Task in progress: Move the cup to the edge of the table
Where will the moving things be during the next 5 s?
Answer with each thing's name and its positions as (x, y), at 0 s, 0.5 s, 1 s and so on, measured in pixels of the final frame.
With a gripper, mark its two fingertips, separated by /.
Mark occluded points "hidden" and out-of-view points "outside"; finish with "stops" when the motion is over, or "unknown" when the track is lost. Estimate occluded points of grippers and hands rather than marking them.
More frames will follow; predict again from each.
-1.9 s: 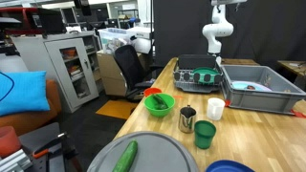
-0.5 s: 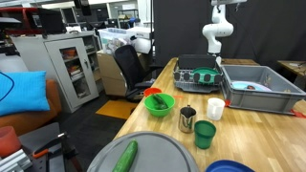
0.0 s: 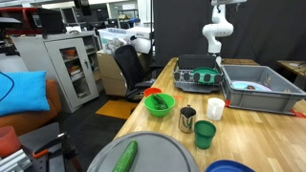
gripper: (90, 14)/(81, 8) (99, 20)/(96, 15) (95, 43)/(98, 36) (94, 43)/(98, 36) (115, 39)/(116, 31) (144, 62)/(144, 50) (151, 76)/(153, 62) (152, 77)/(154, 63) (161, 88)/(170, 76) (167, 93)/(176, 82) (167, 92)/(176, 81)

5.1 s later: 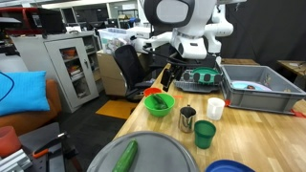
stainless steel cup: (187, 119) (187, 119) (187, 119) (187, 119) (187, 119) (187, 119) (188, 120) (191, 120) (194, 120) (195, 118) (191, 111)
gripper: (167, 91)/(177, 81) (175, 100)/(190, 93) (174, 103)/(189, 97) (175, 102)/(191, 98) (180, 102)/(198, 102) (180, 105)/(198, 107) (181, 107)/(198, 110) (187, 112)/(195, 113) (192, 112)/(195, 112) (193, 111)/(196, 111) (188, 104)/(191, 104)

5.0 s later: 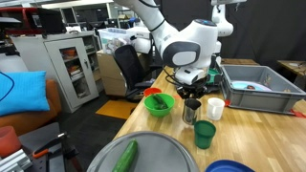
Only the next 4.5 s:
stainless steel cup: (191, 111) (171, 108) (161, 108) (156, 110) (148, 111) (142, 107) (139, 111) (138, 115) (139, 117) (139, 118)
gripper: (188, 104)/(191, 104) (165, 101)/(168, 100) (154, 100)/(157, 99) (153, 101)/(156, 101) (138, 107)/(141, 106) (131, 104)/(133, 102) (124, 110)/(126, 108) (125, 115)/(126, 112) (125, 117)/(126, 115) (127, 118)/(131, 110)

